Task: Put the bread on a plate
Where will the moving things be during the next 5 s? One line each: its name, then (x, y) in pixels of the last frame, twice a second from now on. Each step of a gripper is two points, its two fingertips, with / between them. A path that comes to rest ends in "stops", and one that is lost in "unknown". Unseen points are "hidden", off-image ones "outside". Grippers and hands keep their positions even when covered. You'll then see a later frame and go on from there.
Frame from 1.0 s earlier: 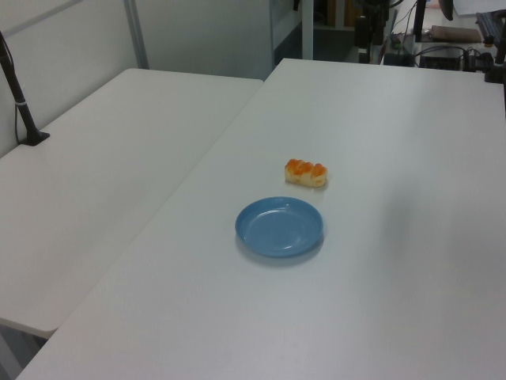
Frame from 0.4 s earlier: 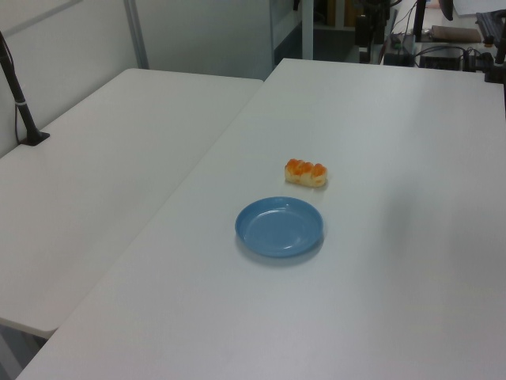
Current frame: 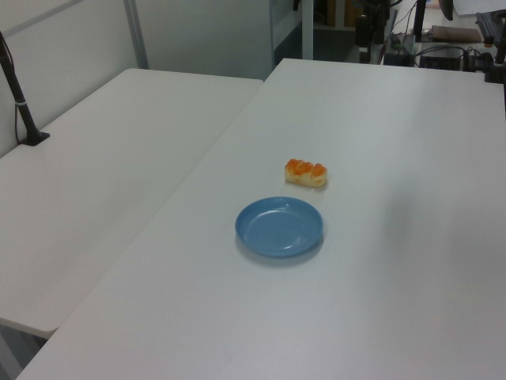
bread roll: (306, 173) (306, 173) (306, 173) (306, 173) (306, 173) (306, 173) (304, 174) (295, 180) (285, 206) (280, 219) (280, 220)
gripper: (378, 44)/(365, 61) (375, 41)/(362, 56) (352, 59)/(338, 74) (322, 117)/(309, 134) (313, 150)/(300, 167) (312, 161)/(299, 179) (307, 176)/(300, 185) (296, 172)/(290, 183) (290, 205)/(281, 216) (286, 215)/(272, 230) (288, 172)/(270, 192)

